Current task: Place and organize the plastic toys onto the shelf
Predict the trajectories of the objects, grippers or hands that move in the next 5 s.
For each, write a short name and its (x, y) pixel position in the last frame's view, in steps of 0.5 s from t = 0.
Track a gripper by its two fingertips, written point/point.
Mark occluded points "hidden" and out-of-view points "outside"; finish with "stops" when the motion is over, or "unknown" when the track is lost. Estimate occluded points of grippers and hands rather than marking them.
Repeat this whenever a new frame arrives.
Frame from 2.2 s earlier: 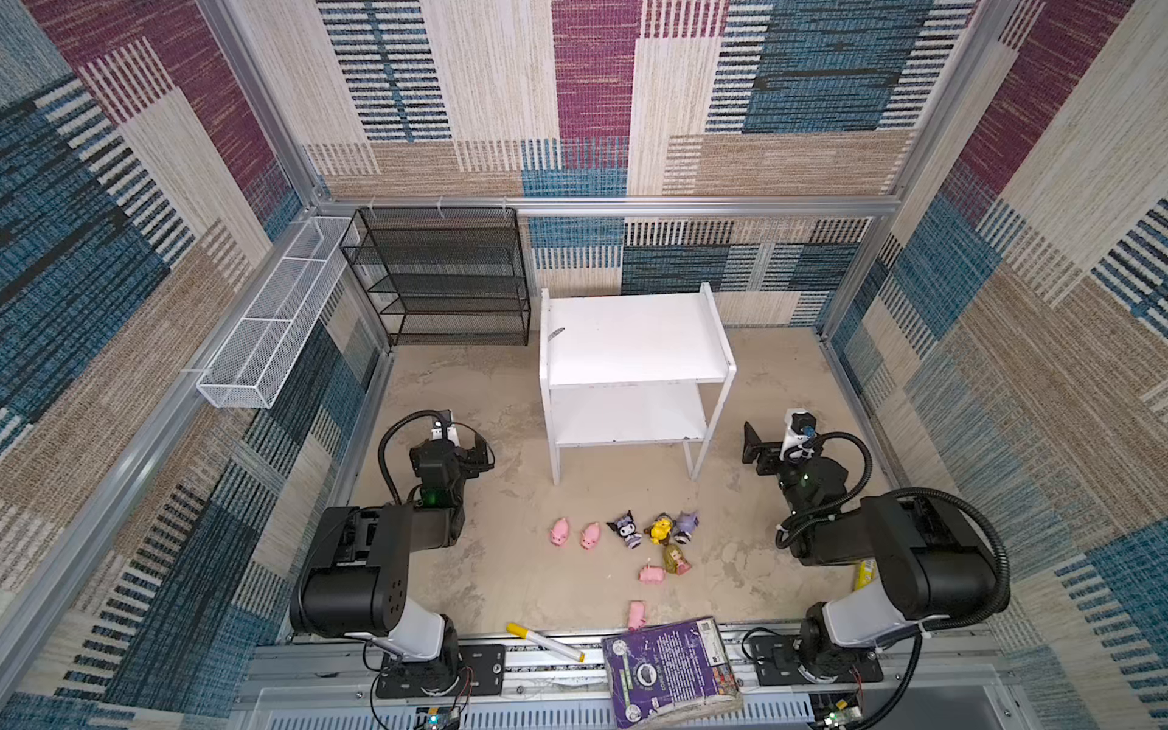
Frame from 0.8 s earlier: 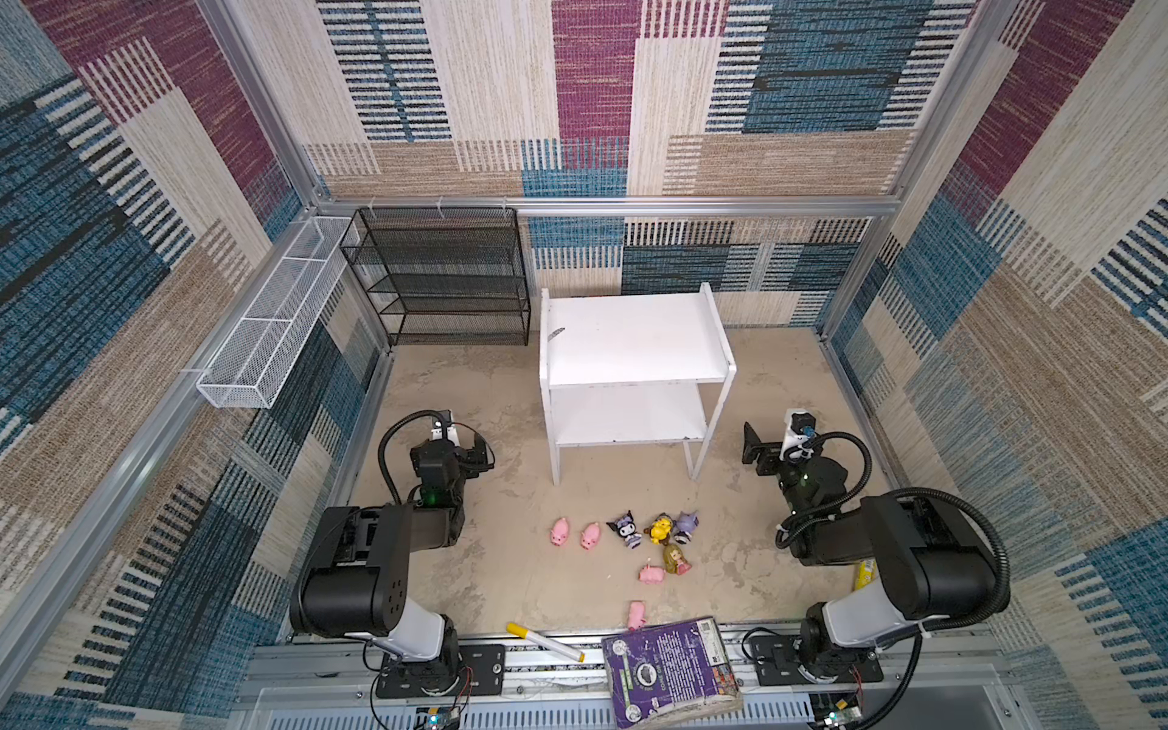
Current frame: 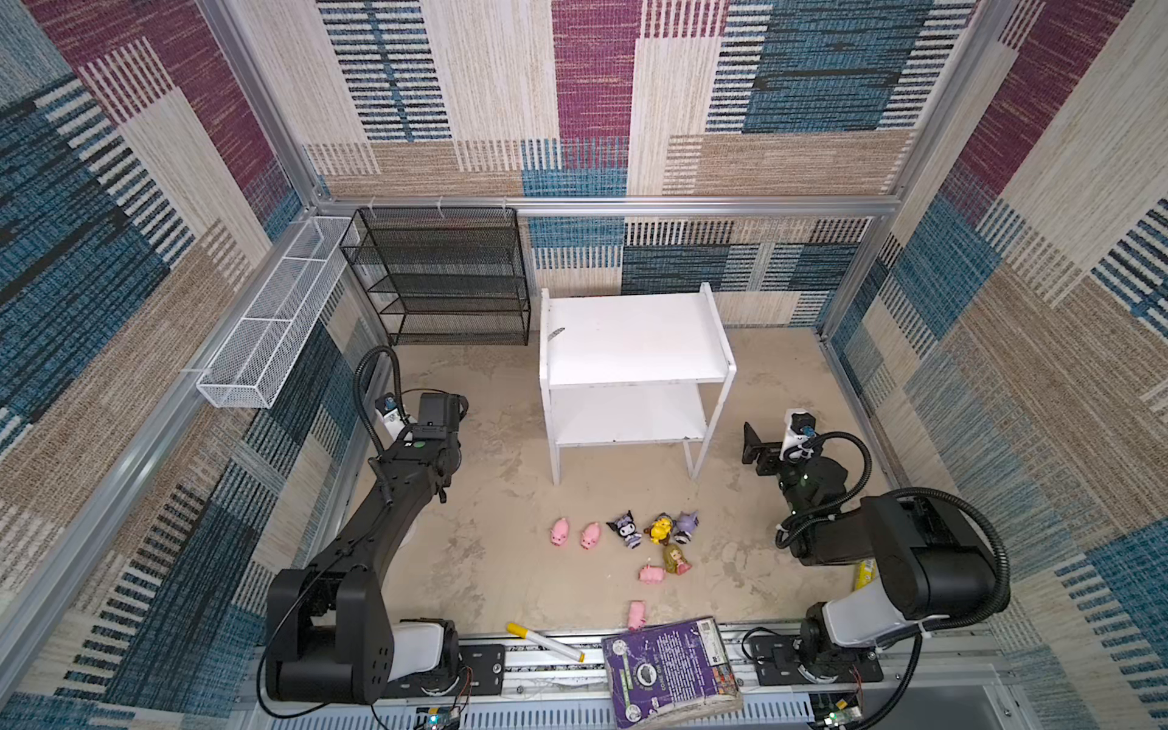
robot's left gripper: (383, 466)/(426, 437) (433, 499)/(479, 472) (473, 523)/(523, 508) (482, 520)/(531, 510) (508, 523)/(556, 520) (521, 524)/(567, 525) (522, 523)/(568, 524) (522, 522)/(568, 524) (523, 522)/(569, 523) (525, 522)/(571, 524) (538, 529)/(582, 533)
robot's right gripper: (748, 424)/(794, 422) (756, 387)/(803, 391) (743, 432)/(787, 450) (692, 498)/(739, 508) (656, 561)/(700, 550) (650, 576)/(682, 562) (636, 595)/(661, 574) (638, 579)/(663, 560) (637, 593)/(660, 572) (640, 590)/(654, 577) (633, 573)/(643, 563)

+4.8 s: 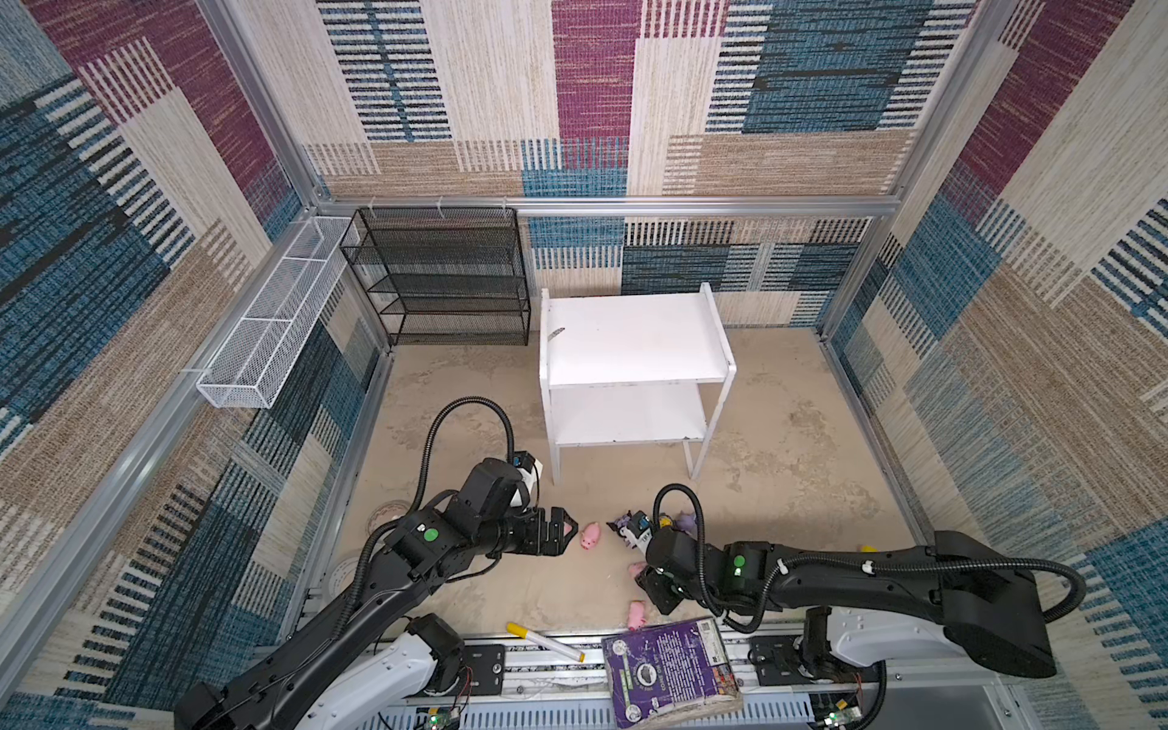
pink toy pig: (641, 569) (632, 556) (623, 551) (620, 549) (620, 548) (619, 549) (602, 509) (593, 474) (618, 463) (647, 443) (646, 425)
robot's left gripper: (531, 526)/(576, 528) (552, 536)/(593, 541) (587, 539)/(612, 541) (601, 542)/(615, 543) (611, 546)/(618, 547) (611, 544)/(614, 545) (594, 505)/(597, 506) (584, 474)/(586, 475) (611, 466)/(614, 467) (644, 446)/(649, 447) (641, 429)/(647, 429)
robot's right gripper: (638, 582)/(649, 571) (629, 567)/(638, 556) (618, 561)/(624, 547) (617, 560)/(623, 545) (618, 560)/(623, 545) (616, 562)/(627, 535) (633, 551)/(663, 511) (629, 551)/(660, 515) (633, 545)/(665, 514) (662, 544)/(696, 525) (664, 547)/(697, 527)

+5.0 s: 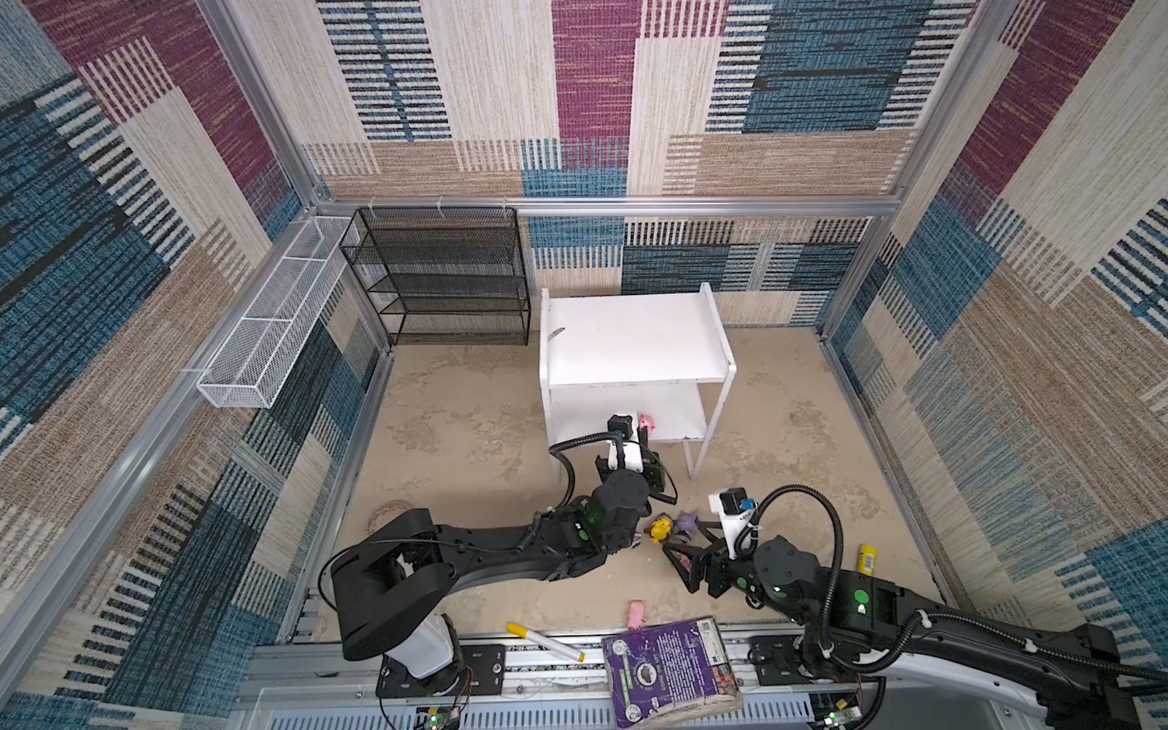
pink toy pig: (646, 425) (612, 421) (592, 416) (586, 411) stops
robot's left gripper: (641, 429)/(646, 429) (604, 428)/(610, 428) (581, 415)/(586, 414) (580, 416)/(589, 415) (572, 417)/(599, 414) (560, 428)/(598, 426) (545, 448)/(587, 452) (517, 492)/(558, 498) (524, 537)/(557, 542) (540, 541)/(569, 548) (547, 539)/(569, 545)
robot's right gripper: (664, 547)/(697, 527) (657, 556)/(690, 531) (655, 561)/(686, 534) (655, 562)/(686, 535) (654, 563)/(685, 536) (654, 563)/(685, 536) (648, 563)/(680, 533) (638, 565)/(669, 535) (625, 567)/(657, 536) stops

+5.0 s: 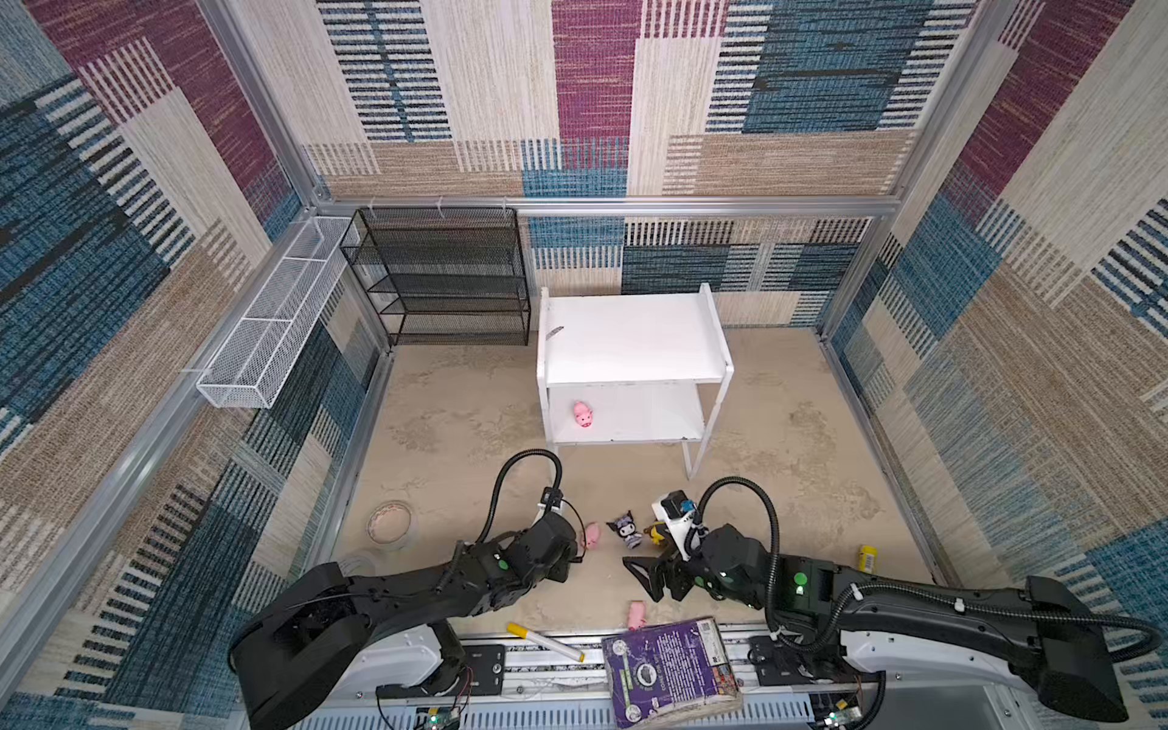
pink toy pig: hidden hidden (568, 527) (591, 516) (615, 484) (635, 456) (627, 440) (630, 426) (625, 418) stops
robot's left gripper: (547, 539)/(568, 545) (553, 537)/(566, 541) (557, 535)/(567, 539) (585, 524)/(596, 530) (621, 487)/(633, 492) (628, 462)/(640, 466) (621, 444)/(634, 447) (623, 433)/(635, 435) (618, 424)/(630, 425) (609, 420)/(624, 421) (603, 420)/(628, 421)
robot's right gripper: (624, 561)/(656, 530) (626, 550)/(659, 520) (635, 541)/(669, 512) (644, 531)/(681, 505) (657, 530)/(694, 507) (663, 533)/(699, 510) stops

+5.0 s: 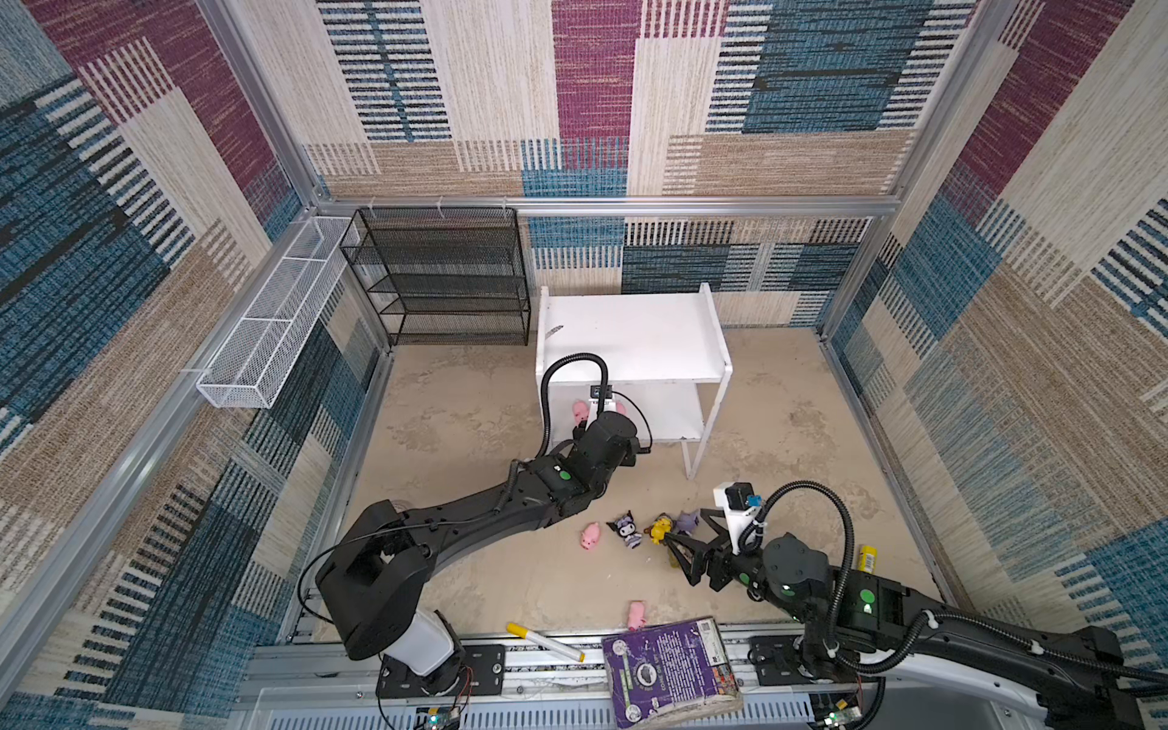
robot's left gripper: (604, 420)/(628, 421) (601, 426)/(626, 428) (601, 430)/(623, 432) (573, 477)/(597, 483) (558, 534)/(579, 543) (575, 546)/(593, 556) (585, 545)/(601, 554) (600, 544)/(615, 554) (575, 516)/(601, 528) (509, 508)/(551, 519) (495, 514)/(540, 524)
robot's right gripper: (665, 537)/(700, 514) (665, 537)/(700, 515) (664, 538)/(699, 515) (661, 541)/(696, 517) (649, 547)/(684, 521) (648, 552)/(683, 527) (650, 551)/(685, 528) (648, 555)/(683, 531) (633, 572)/(655, 556) (588, 572)/(612, 562) (583, 551)/(607, 549)

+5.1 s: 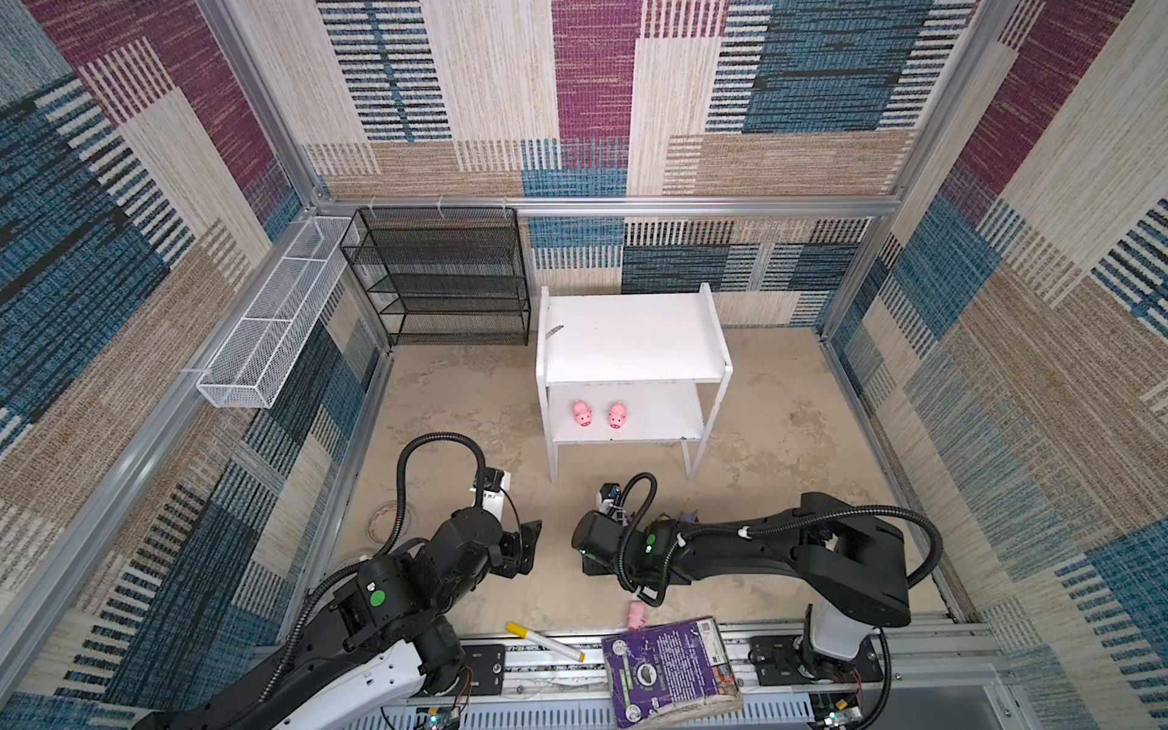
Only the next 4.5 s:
pink toy pig: hidden hidden hidden hidden (611, 544) (644, 502) (658, 467) (655, 448) (648, 431) (644, 420)
robot's left gripper: (495, 514)/(540, 524) (496, 514)/(542, 524) (500, 515)/(545, 526) (507, 511)/(553, 524) (512, 514)/(557, 529) (534, 513)/(576, 531) (540, 511)/(582, 530) stops
robot's right gripper: (583, 547)/(608, 547) (592, 536)/(613, 536) (597, 533)/(612, 533) (595, 545)/(606, 543) (610, 555)/(620, 550) (640, 521)/(651, 517) (658, 478)/(669, 477) (652, 456)/(664, 455) (646, 442)/(657, 441) (640, 429)/(651, 428)

